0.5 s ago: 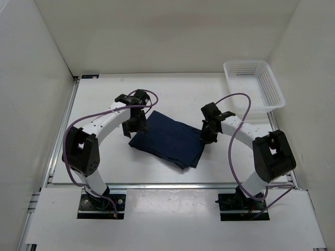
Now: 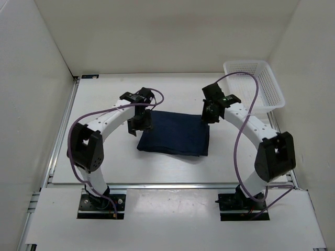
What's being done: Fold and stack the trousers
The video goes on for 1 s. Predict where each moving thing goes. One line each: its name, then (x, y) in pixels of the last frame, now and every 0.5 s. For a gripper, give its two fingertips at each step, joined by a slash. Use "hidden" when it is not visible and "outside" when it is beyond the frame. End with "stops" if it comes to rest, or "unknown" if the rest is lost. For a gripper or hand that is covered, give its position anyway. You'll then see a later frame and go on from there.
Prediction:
robot's left gripper: (137, 136)/(149, 134) (142, 143)/(154, 142) (141, 144)/(152, 143)
robot's right gripper: (205, 122)/(205, 122) (208, 130)/(209, 130) (198, 148)/(198, 148)

